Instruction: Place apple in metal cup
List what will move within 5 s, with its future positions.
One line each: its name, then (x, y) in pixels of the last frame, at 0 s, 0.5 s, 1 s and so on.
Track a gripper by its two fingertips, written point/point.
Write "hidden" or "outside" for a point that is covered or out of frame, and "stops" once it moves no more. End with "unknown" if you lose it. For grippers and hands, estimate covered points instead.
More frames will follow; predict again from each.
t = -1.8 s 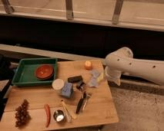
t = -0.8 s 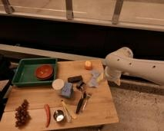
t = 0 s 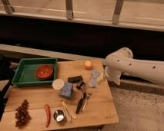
robot's right gripper: (100, 82)/(119, 84) (94, 73)/(112, 74) (92, 67)/(108, 67) (92, 66)/(107, 66) (88, 62)/(103, 61) (87, 59)/(101, 59) (87, 59)/(100, 59) (83, 59)/(96, 59) (81, 62)/(94, 61) (80, 64)/(92, 63) (83, 66)/(89, 65)

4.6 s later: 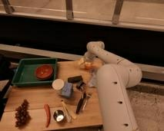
red-yellow apple: (88, 65) (87, 66) (86, 63) (86, 63) (85, 68) (85, 72) (82, 76) (76, 83) (71, 89) (66, 93) (59, 100)
robot's right gripper: (80, 65)/(92, 64) (84, 66)/(89, 65) (86, 63)/(88, 63) (86, 61)/(87, 61) (85, 69)/(86, 68) (84, 71)/(85, 70) (82, 73)/(83, 72) (76, 82)/(77, 81) (70, 89)/(70, 88) (69, 90)/(70, 88) (58, 100)/(59, 98)

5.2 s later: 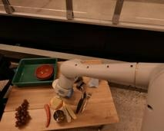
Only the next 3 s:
red-yellow apple: (56, 103) (57, 110) (59, 113) (59, 113) (58, 115) stops
robot's right gripper: (56, 103)/(57, 101) (57, 109)/(57, 107) (58, 115)/(59, 109) (57, 119)/(61, 105) (57, 119)/(60, 105) (57, 116)/(61, 101) (61, 103)/(69, 88)

